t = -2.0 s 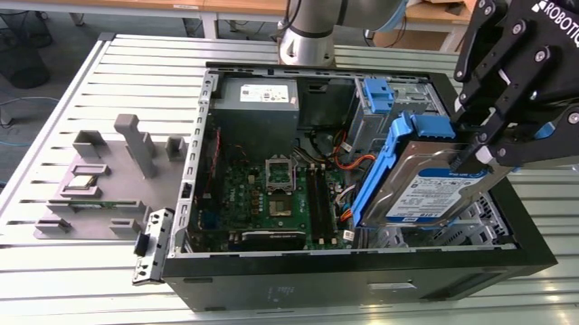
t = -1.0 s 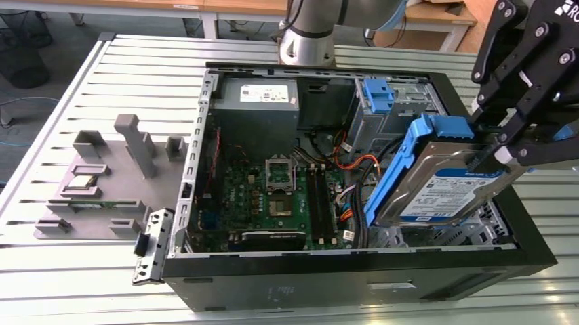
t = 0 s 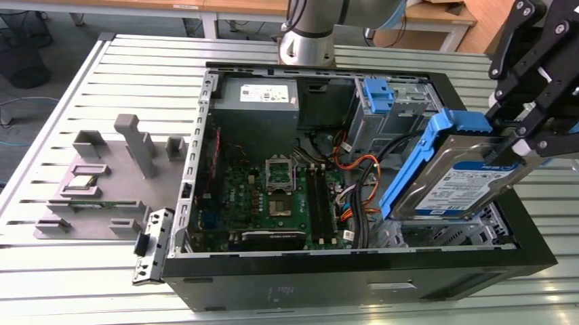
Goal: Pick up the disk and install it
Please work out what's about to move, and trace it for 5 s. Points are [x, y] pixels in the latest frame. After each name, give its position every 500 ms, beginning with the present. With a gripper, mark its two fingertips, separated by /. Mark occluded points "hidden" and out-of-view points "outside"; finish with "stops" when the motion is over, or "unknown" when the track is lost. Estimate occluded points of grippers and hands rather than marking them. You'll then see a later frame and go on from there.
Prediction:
hard disk in blue caddy: [466, 171] [474, 166] [481, 165] [489, 165] [488, 167] [487, 168] [484, 169] [481, 170] stops
gripper: [484, 132]/[496, 156] [492, 129]/[504, 151] [497, 126]/[510, 148] [504, 128]/[517, 150] [504, 129]/[517, 151] [502, 131]/[514, 153] [498, 130]/[510, 151] [496, 133]/[507, 154] stops

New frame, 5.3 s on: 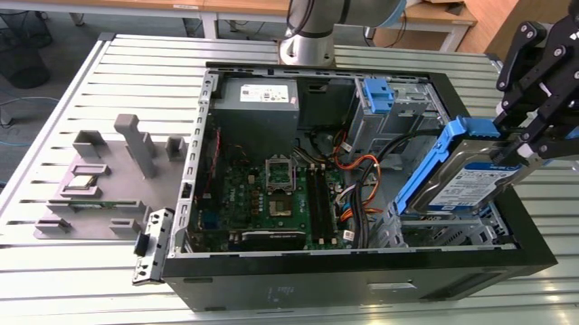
hard disk in blue caddy: [478, 172] [476, 173] [473, 174] [471, 175] [467, 180] [462, 184] [457, 188] [451, 193] [447, 197] [440, 203] [420, 224]
gripper: [492, 135]/[504, 156] [491, 135]/[502, 156] [489, 137]/[500, 158] [485, 142]/[496, 162] [484, 144]/[495, 164] [480, 148]/[490, 169] [476, 154]/[485, 174] [472, 159]/[481, 179] [468, 164]/[476, 184] stops

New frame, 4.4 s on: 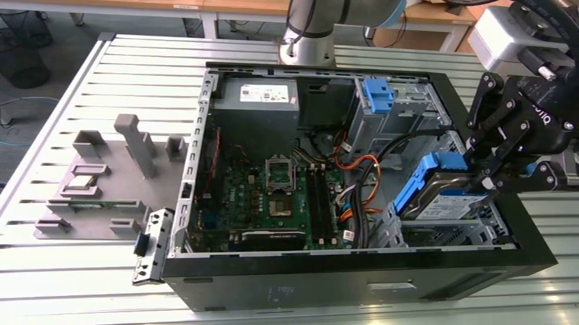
hard disk in blue caddy: [444, 199] [424, 219] [412, 232] stops
gripper: [466, 166]/[475, 185] [466, 164]/[476, 187] [465, 161]/[478, 191] [462, 164]/[475, 194] [456, 166]/[469, 195] [452, 167]/[464, 196] [451, 167]/[464, 196] [451, 167]/[464, 196] [451, 167]/[464, 195] [450, 163]/[461, 191] [449, 161]/[461, 188]

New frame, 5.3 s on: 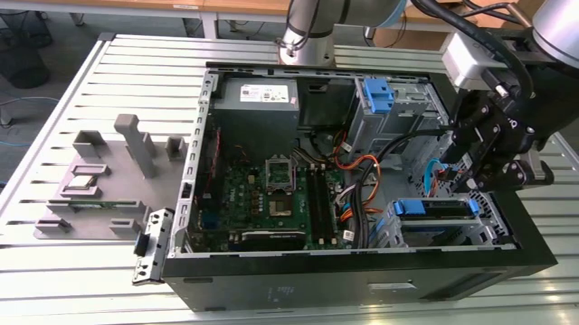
gripper: [451, 160]/[463, 187] [452, 159]/[464, 186] [451, 161]/[463, 188] [451, 162]/[462, 188] [450, 162]/[462, 189] [450, 163]/[461, 189] [450, 163]/[461, 189] [451, 168]/[459, 185] [454, 174]/[456, 179] stops

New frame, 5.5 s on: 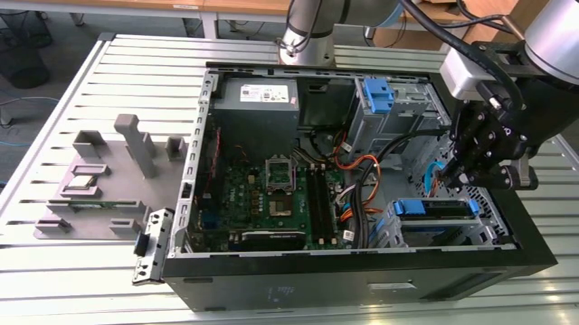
gripper: [452, 172]/[457, 182] [453, 173]/[457, 182] [453, 173]/[457, 182] [454, 175]/[456, 181] [454, 176]/[456, 180] [454, 176]/[456, 180] [451, 178]/[452, 182] [449, 181]/[451, 185] [452, 181]/[454, 186] [452, 185]/[454, 189] [450, 189]/[452, 194]

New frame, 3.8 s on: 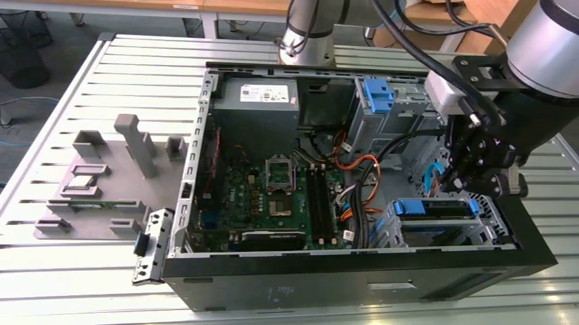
gripper: [451, 181]/[453, 185] [453, 183]/[455, 187] [450, 188]/[452, 192] [450, 190]/[451, 195] [451, 191]/[453, 195] [448, 192]/[450, 196] stops

